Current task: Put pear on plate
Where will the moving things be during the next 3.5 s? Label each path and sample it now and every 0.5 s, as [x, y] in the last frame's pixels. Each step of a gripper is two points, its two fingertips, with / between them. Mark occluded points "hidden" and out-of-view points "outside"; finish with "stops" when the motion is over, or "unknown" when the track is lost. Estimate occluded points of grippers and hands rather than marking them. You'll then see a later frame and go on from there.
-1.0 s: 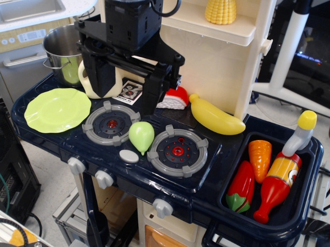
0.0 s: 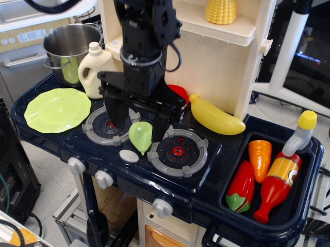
light green toy pear: [141, 136] [141, 136] [141, 138] [109, 106] [64, 88] [50, 99] [45, 103] [46, 103]
black robot gripper: [118, 127]/[157, 142] [121, 135]/[155, 147] [127, 143]/[154, 151] [96, 107]/[121, 120] [55, 90]/[76, 104] [42, 97]/[60, 112] [39, 99]/[57, 114] [39, 99]/[57, 114]

